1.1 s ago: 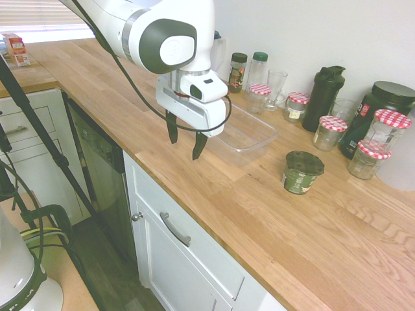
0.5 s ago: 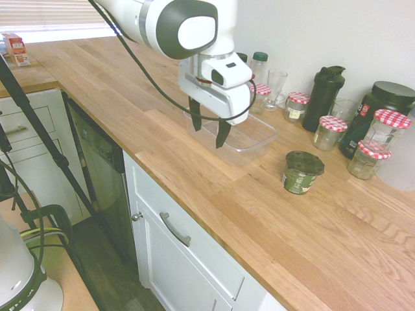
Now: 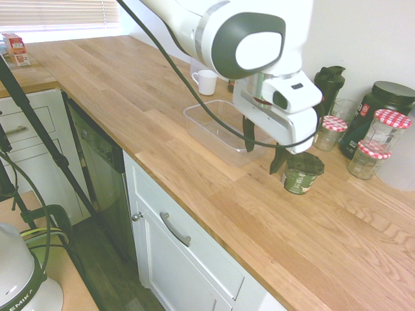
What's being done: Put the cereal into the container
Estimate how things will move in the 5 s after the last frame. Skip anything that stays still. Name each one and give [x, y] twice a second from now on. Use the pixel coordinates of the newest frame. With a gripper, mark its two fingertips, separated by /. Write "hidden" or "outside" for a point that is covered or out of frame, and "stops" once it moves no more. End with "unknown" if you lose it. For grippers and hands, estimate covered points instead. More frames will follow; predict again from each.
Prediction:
green cereal cup: [302, 172] [302, 172] [303, 173] [306, 173] [307, 167] [305, 134] [289, 118] [260, 118] [231, 117] [224, 119] [224, 121]
robot gripper: [250, 152]/[271, 174] [268, 169]/[289, 192] [279, 176]/[299, 198] [286, 174]/[306, 195] [291, 167]/[310, 187] [290, 134]/[309, 153] [275, 119]/[294, 137] [248, 120]/[266, 135] [221, 120]/[238, 133] [213, 122]/[229, 134] [211, 124]/[228, 136]

